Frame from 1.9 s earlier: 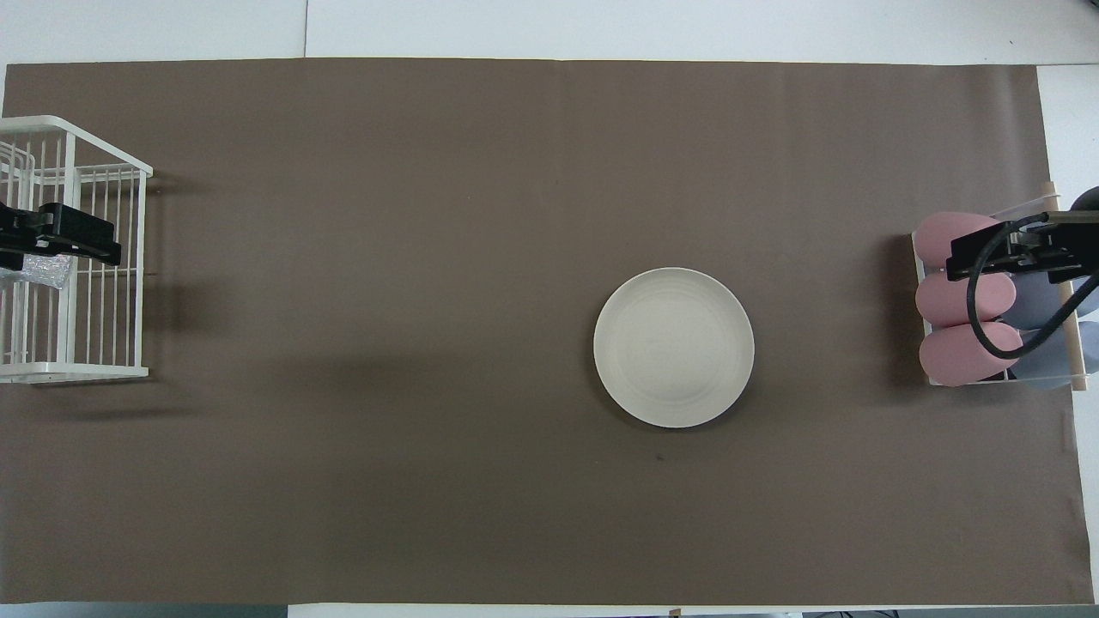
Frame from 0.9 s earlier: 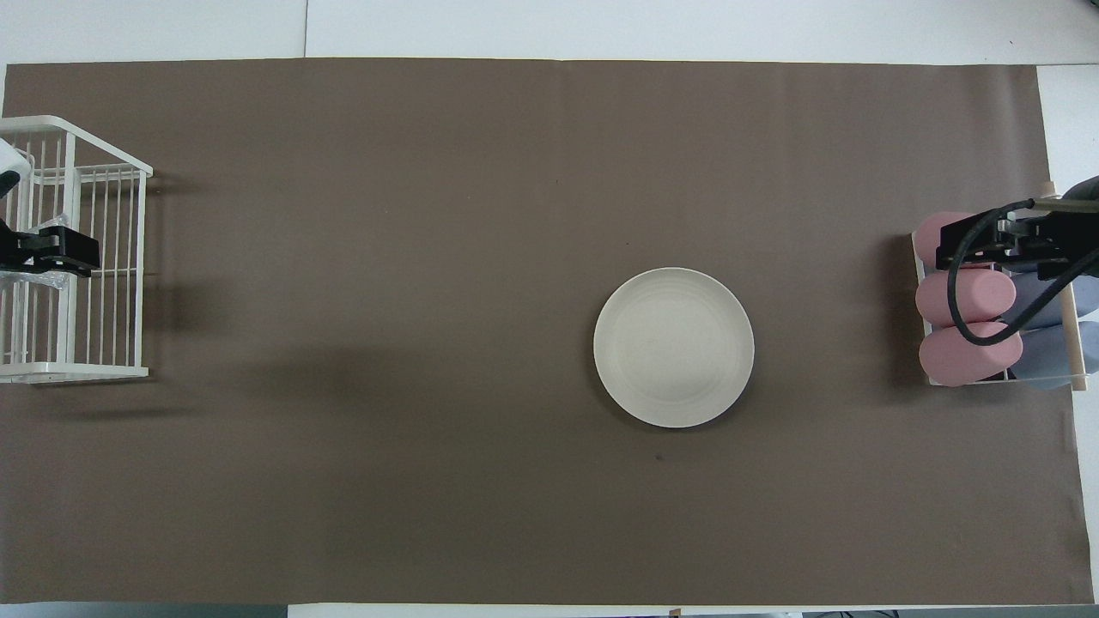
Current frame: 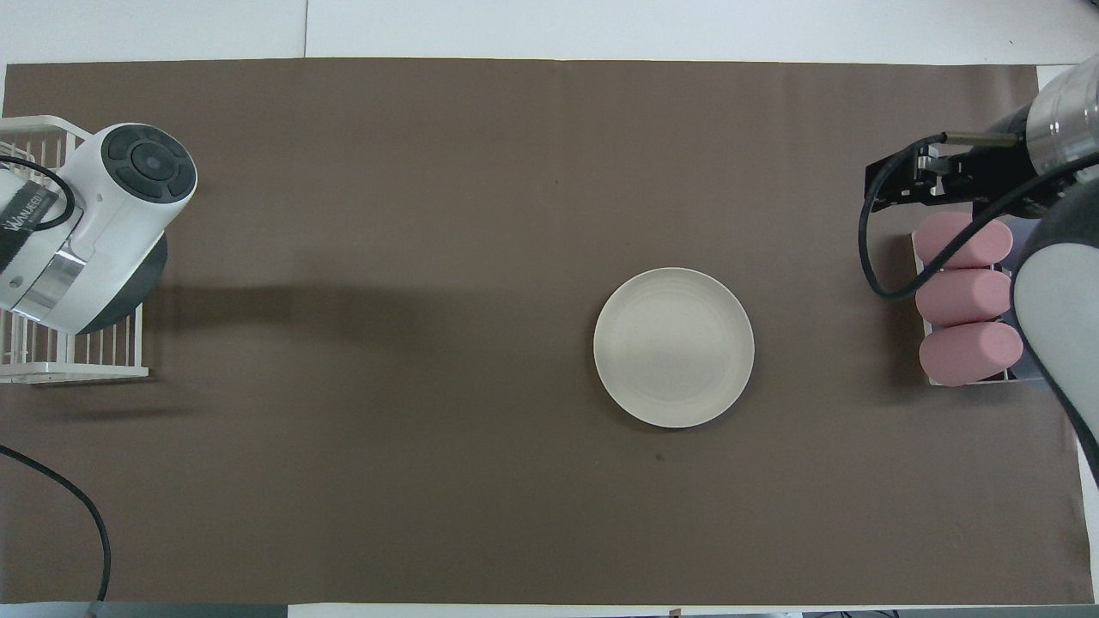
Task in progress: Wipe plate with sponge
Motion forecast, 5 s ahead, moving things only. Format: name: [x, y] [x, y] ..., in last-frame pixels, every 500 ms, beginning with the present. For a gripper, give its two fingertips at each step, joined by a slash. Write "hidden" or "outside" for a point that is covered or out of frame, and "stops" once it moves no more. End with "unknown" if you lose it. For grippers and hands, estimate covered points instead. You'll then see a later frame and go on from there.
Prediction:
silver mesh sponge: hidden hidden hidden hidden [130, 265] [188, 280] [274, 310] [377, 345] [409, 376] [407, 385] [406, 386]
robot's left gripper: [95, 252]/[2, 239] [81, 250]/[8, 243] [42, 254]/[39, 254] [53, 242]/[48, 243] [122, 241]/[119, 243] [178, 274]/[176, 276] [265, 321]/[263, 322] [372, 323]/[372, 325] [391, 375]/[391, 376] stops
robot's right gripper: [973, 206]/[873, 198] [829, 230]/[753, 167] [688, 319]/[647, 226] [530, 387]/[510, 290] [545, 383]/[526, 287] [543, 383]/[525, 285] [518, 373]/[500, 276] [462, 405]/[443, 307] [451, 394]/[435, 299] [451, 423]/[435, 330] [447, 432]/[430, 341]

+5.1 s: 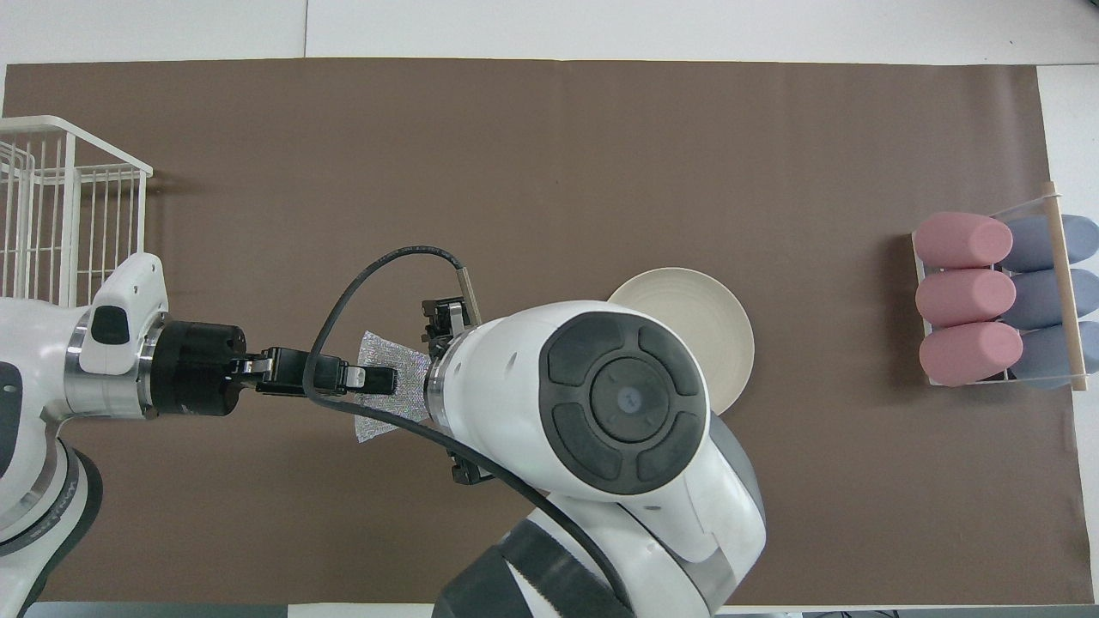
silver mesh sponge: [405, 386] [400, 391] [401, 391] [456, 362] [563, 325] [610, 344] [652, 353] [664, 354] [640, 364] [655, 358] [662, 356]
robot's left gripper: [385, 377]/[385, 377] [385, 382]/[385, 382] [383, 382]/[383, 385] [366, 378]/[367, 388] [361, 386]/[346, 394] [308, 385]/[271, 391] [253, 352]/[195, 363] [243, 351]/[182, 362] stops
robot's right gripper: [444, 429]/[428, 346] [435, 393]/[432, 378] [435, 391]/[433, 381] [492, 352]/[490, 343] [603, 321]/[601, 314] [638, 346]/[636, 340] [680, 342]/[676, 337] [706, 334]/[702, 328] [640, 361]/[636, 356] [679, 340]/[675, 335] [696, 333]/[692, 328]

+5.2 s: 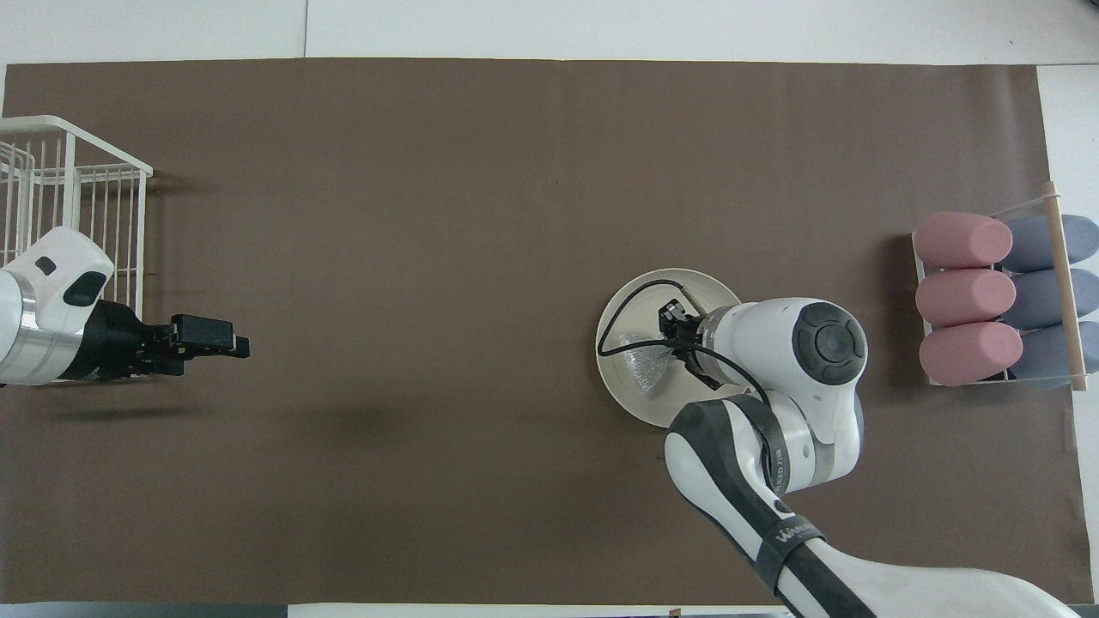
silver mesh sponge: [644, 362] [618, 376] [605, 371] [556, 384] [527, 388] [486, 372] [472, 371] stops
robot's left gripper: [241, 347]/[180, 365] [240, 348]/[179, 365] [243, 345]/[181, 362] [278, 326]/[232, 352] [283, 317]/[271, 348] [365, 360]/[354, 370] [418, 380]/[404, 385] [441, 374]/[425, 379] [449, 377]/[445, 378] stops
robot's right gripper: [670, 345]/[666, 340] [639, 361]/[636, 356] [611, 360]/[608, 354] [578, 378]/[575, 370] [561, 386]/[558, 376] [508, 375]/[506, 365] [506, 372]/[505, 363] [506, 372]/[505, 362] [506, 372]/[505, 362] [511, 374]/[507, 355] [602, 370]/[572, 286]

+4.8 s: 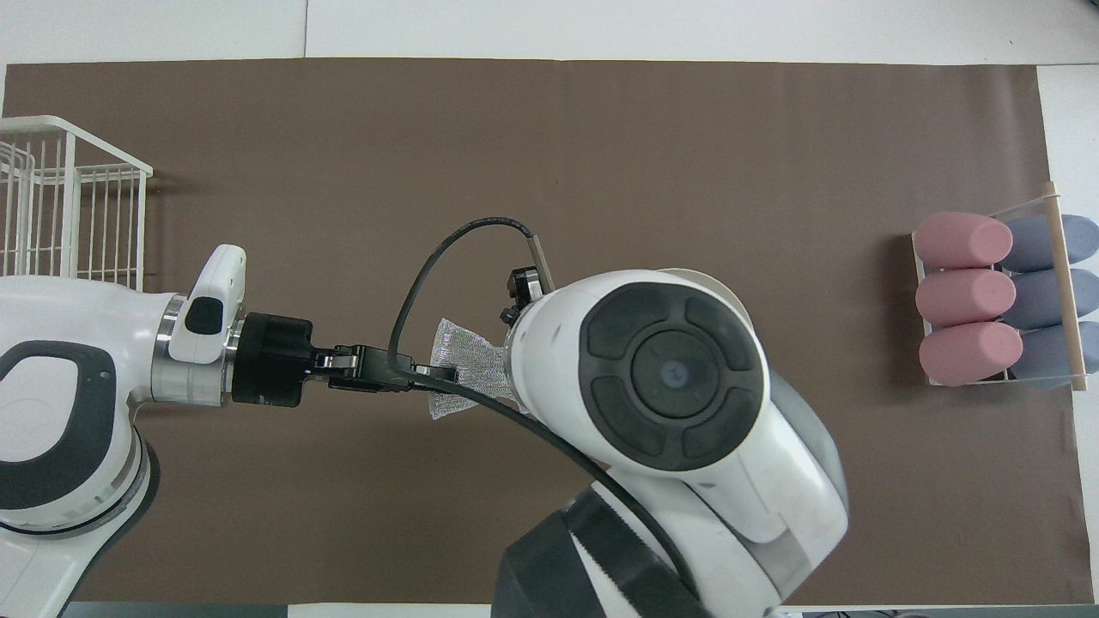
silver mesh sponge: [481, 371] [471, 374] [377, 364] [302, 349] [233, 367] [186, 385] hidden hidden hidden hidden hidden
robot's left gripper: [449, 378]/[448, 378] [434, 381]/[433, 382] [347, 368]/[345, 369] [264, 356]/[261, 357] [222, 374]/[218, 375] [152, 381]/[148, 382] [72, 346]/[67, 346] [38, 304]/[33, 303] [34, 271]/[30, 271] [51, 271]/[47, 271] [75, 270]/[39, 268]
robot's right gripper: [536, 382]/[522, 317] [742, 326]/[687, 249] [948, 291]/[866, 249] [958, 282]/[870, 259] [1024, 313]/[930, 303] [1053, 275]/[961, 279] [1054, 275]/[962, 275] [1069, 277]/[972, 279] [1076, 286]/[976, 291] stops

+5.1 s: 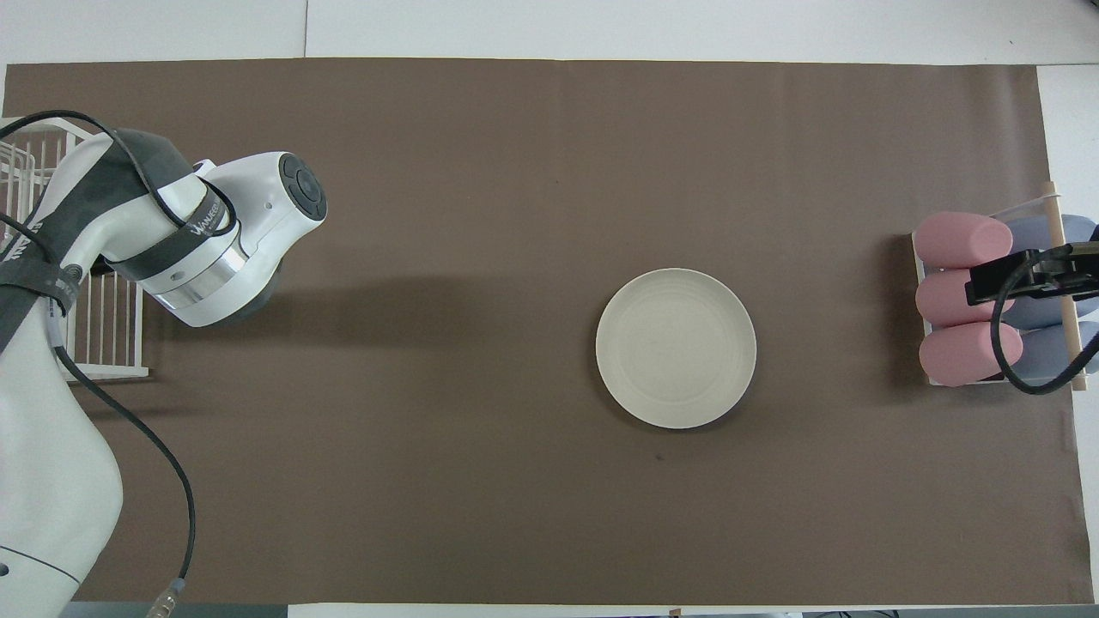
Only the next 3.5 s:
robot's left gripper: [82, 269]/[34, 267] [107, 267]/[23, 266] [94, 255]/outside [66, 265]/outside [83, 307]/outside [115, 304]/[19, 323] [101, 286]/[2, 305] [110, 271]/[13, 289]

